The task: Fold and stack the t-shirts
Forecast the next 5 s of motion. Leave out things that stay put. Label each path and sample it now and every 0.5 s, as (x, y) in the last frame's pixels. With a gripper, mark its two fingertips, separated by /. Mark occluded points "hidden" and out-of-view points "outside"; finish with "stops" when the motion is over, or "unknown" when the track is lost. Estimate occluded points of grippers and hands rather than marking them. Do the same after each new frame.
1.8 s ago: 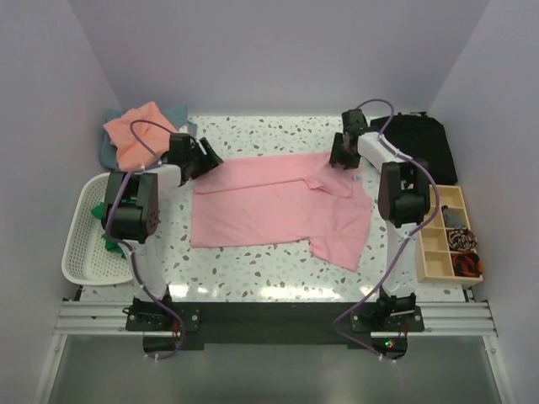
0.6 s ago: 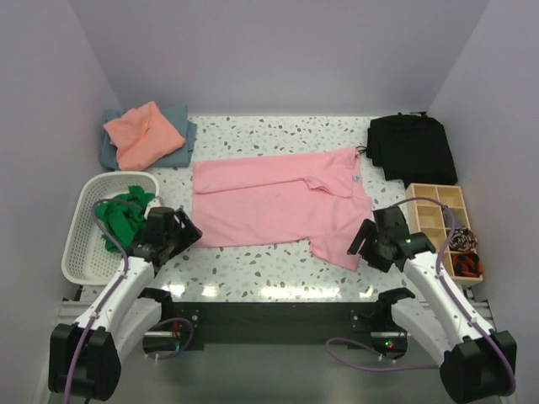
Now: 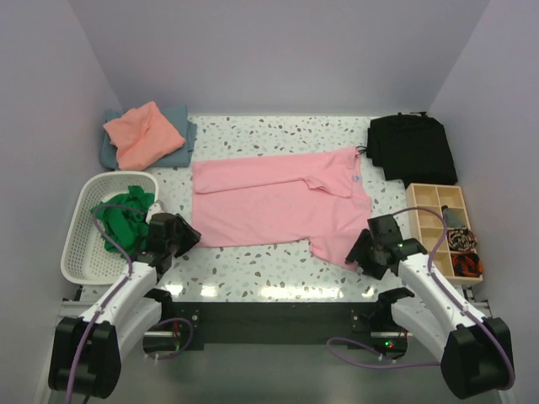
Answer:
pink t-shirt: (285, 202) (285, 202) (283, 200) (281, 195) (280, 190) stops
robot's left gripper: (189, 243)/(199, 235) (194, 241)/(195, 241) (193, 241)/(193, 241) (195, 224)/(195, 224) (197, 207)/(197, 207) (193, 206)/(193, 206) (181, 206)/(195, 196) (194, 190)/(208, 182) (201, 177)/(215, 166) (199, 164)/(214, 153) (201, 188)/(217, 180)
robot's right gripper: (346, 261)/(362, 272) (350, 261)/(350, 261) (355, 238)/(355, 238) (356, 214)/(356, 214) (348, 186)/(348, 186) (348, 173)/(348, 173) (342, 153)/(354, 156) (331, 163)/(344, 166) (319, 165)/(337, 169) (318, 173)/(338, 176) (318, 191)/(339, 192)

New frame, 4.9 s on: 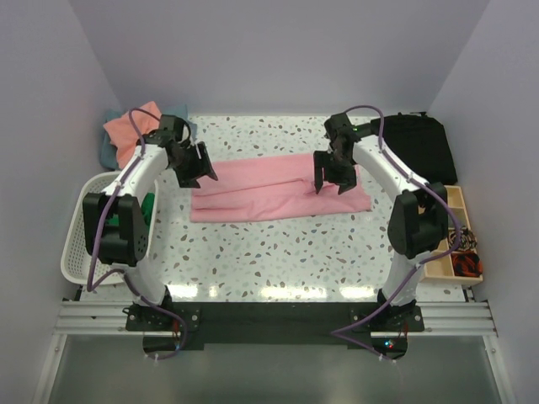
pink t-shirt: (280, 187) (280, 187) (280, 187) (280, 187) (280, 187) (280, 187) (280, 187) (280, 187) (278, 183) (263, 181) (259, 182)
robot's left gripper: (201, 186)/(217, 178) (204, 195)/(221, 188) (204, 211)/(221, 205) (202, 211)/(219, 206) (203, 209)/(220, 204) (205, 190)/(221, 185) (205, 153)/(222, 147) (210, 182)/(226, 177) (204, 219)/(220, 215) (205, 238)/(223, 234) (194, 197)/(221, 191)
robot's right gripper: (318, 191)/(339, 193) (313, 193)/(333, 194) (307, 181)/(325, 182) (303, 169)/(322, 171) (307, 149)/(327, 152) (318, 174)/(339, 177) (335, 182)/(356, 189) (330, 186)/(350, 192) (323, 179)/(342, 185) (306, 169)/(325, 175) (302, 172)/(322, 177)

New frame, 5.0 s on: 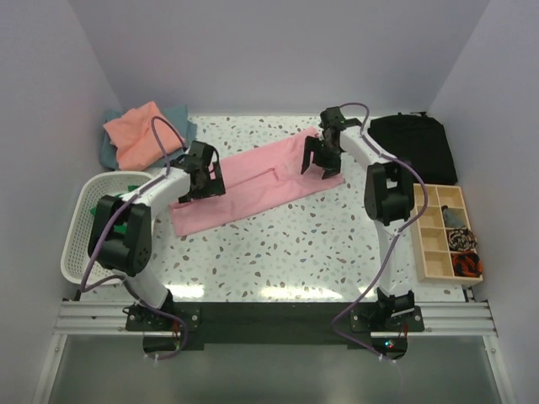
pink t-shirt: (259, 182) (259, 182) (265, 183) (270, 204) (267, 208) (266, 209) (258, 205) (252, 199) (255, 198) (263, 198) (264, 198)
robot's left gripper: (191, 200)/(218, 194) (188, 202)/(214, 196) (207, 212)/(234, 210) (241, 254)/(266, 257) (244, 183)/(271, 181) (265, 167)/(286, 164) (262, 156)/(282, 153) (249, 148)/(269, 143) (249, 148)/(268, 143) (245, 152)/(266, 147) (226, 152)/(250, 146)
robot's right gripper: (302, 172)/(322, 177) (303, 171)/(324, 175) (301, 165)/(322, 169) (288, 154)/(308, 158) (296, 136)/(317, 142) (286, 180)/(311, 180) (273, 214)/(296, 209) (254, 231)/(274, 225) (262, 240)/(282, 232) (278, 243)/(299, 232) (284, 207)/(309, 198)

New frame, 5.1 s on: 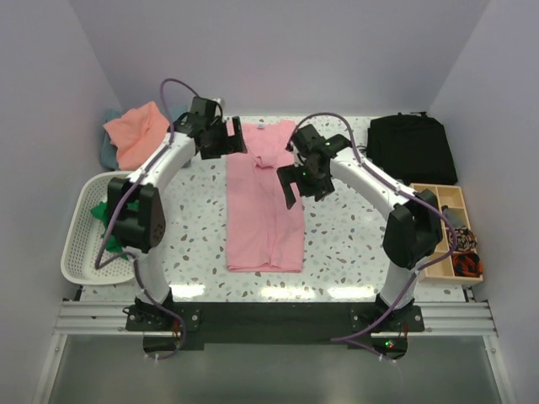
pink t-shirt: (264, 198) (264, 198) (264, 198) (264, 198) (264, 198) (264, 197) (263, 188) (263, 177) (264, 172) stops
robot's left gripper: (221, 157)/(246, 152) (210, 219)/(236, 215) (205, 265)/(232, 261) (213, 261)/(236, 256) (223, 268)/(236, 265) (232, 265)/(233, 264) (241, 238)/(241, 238) (241, 216)/(241, 216) (234, 202)/(234, 202) (235, 187)/(235, 187) (227, 184)/(240, 181)
robot's right gripper: (289, 207)/(315, 200) (302, 227)/(326, 230) (303, 251)/(327, 254) (291, 255)/(313, 257) (289, 262)/(307, 264) (292, 266)/(294, 266) (287, 244)/(287, 244) (283, 216)/(283, 216) (292, 198)/(292, 198) (293, 187)/(293, 187) (296, 179)/(310, 182)

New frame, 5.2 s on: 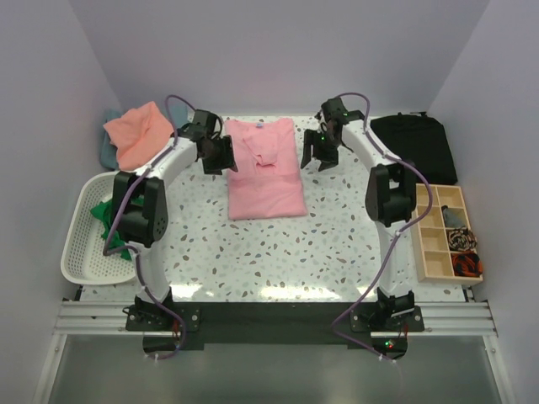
pink t-shirt: (265, 169) (265, 169) (265, 169) (263, 169) (260, 168) (260, 168) (260, 168) (262, 175) (267, 192) (268, 200) (267, 190)
robot's left gripper: (223, 173)/(237, 170) (236, 187)/(248, 183) (239, 183)/(251, 179) (227, 177)/(241, 174) (217, 192)/(236, 188) (219, 215)/(237, 210) (230, 210)/(241, 206) (235, 213)/(236, 212) (239, 236)/(240, 236) (235, 224)/(236, 224) (236, 193)/(237, 193)
robot's right gripper: (301, 167)/(318, 170) (286, 177)/(302, 179) (285, 185)/(300, 187) (293, 180)/(309, 182) (299, 198)/(315, 202) (294, 205)/(310, 210) (287, 208)/(299, 212) (293, 215)/(294, 215) (303, 239)/(303, 239) (300, 227)/(300, 227) (296, 197)/(296, 197)

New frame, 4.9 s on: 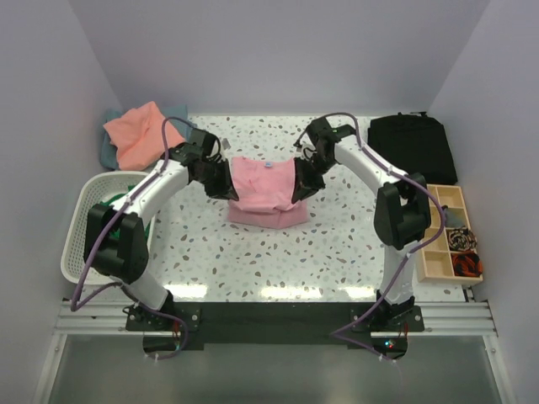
pink t-shirt: (267, 192) (266, 186) (267, 176) stops
robot's left gripper: (237, 198)/(238, 198) (236, 180)/(237, 180) (235, 166)/(241, 164) (221, 137)/(230, 131) (237, 166)/(245, 163) (245, 170)/(252, 167) (237, 144)/(247, 140) (223, 148)/(235, 144) (225, 162)/(237, 157) (229, 168)/(241, 164) (240, 173)/(246, 170)
robot's right gripper: (294, 202)/(295, 202) (293, 185)/(294, 185) (293, 162)/(301, 166) (296, 138)/(307, 144) (278, 177)/(290, 179) (282, 168)/(294, 170) (285, 153)/(297, 156) (290, 144)/(303, 147) (284, 147)/(297, 150) (290, 161)/(304, 163) (291, 170)/(306, 172)

